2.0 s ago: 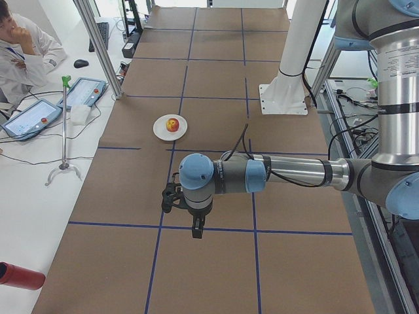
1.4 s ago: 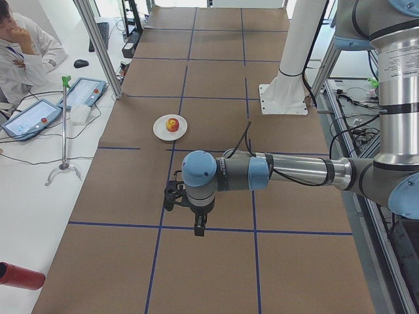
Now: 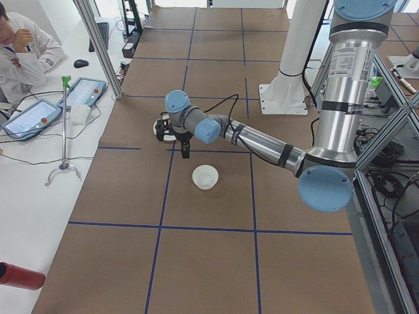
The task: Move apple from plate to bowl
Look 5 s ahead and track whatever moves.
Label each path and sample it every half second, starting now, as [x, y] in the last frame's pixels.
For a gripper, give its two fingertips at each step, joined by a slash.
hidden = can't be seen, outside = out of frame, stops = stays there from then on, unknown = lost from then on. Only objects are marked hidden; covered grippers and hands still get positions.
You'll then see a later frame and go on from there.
red-yellow apple: hidden hidden hidden [172, 125] [172, 125] [172, 125] [174, 126] [180, 129] [188, 137] [198, 157] [202, 166]
black robot gripper: [186, 158]/[187, 147] [183, 148]/[183, 138] [179, 138]/[179, 129] [176, 129]/[175, 120] [176, 130]/[175, 121] [176, 131]/[175, 122] [177, 132]/[176, 124] [183, 135]/[183, 126] [190, 144]/[190, 135] [201, 165]/[201, 155] [204, 174]/[204, 163]

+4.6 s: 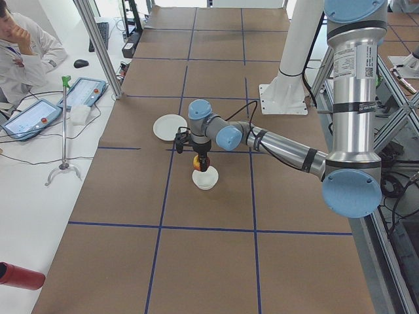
red-yellow apple: [201, 163] [202, 167] [203, 171] [204, 173] [205, 174] [207, 175] stops
black robot gripper: [204, 171]/[204, 160] [204, 175]/[204, 164] [205, 179]/[205, 168] [206, 180]/[206, 170] [207, 181]/[207, 171] [208, 182]/[207, 172] [208, 182]/[208, 171] [208, 182]/[208, 170] [208, 182]/[208, 168] [211, 167]/[211, 155] [204, 182]/[205, 168]

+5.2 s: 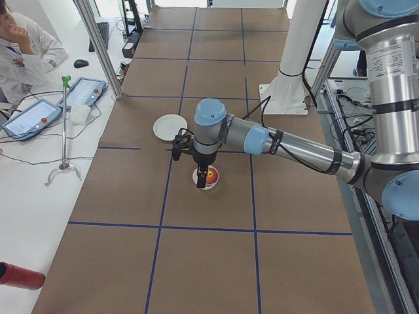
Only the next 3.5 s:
black robot gripper: [201, 188]/[202, 173] [206, 216]/[207, 200] [211, 241]/[211, 224] [209, 239]/[210, 222] [208, 237]/[209, 221] [207, 235]/[207, 219] [204, 234]/[205, 218] [202, 234]/[204, 217]

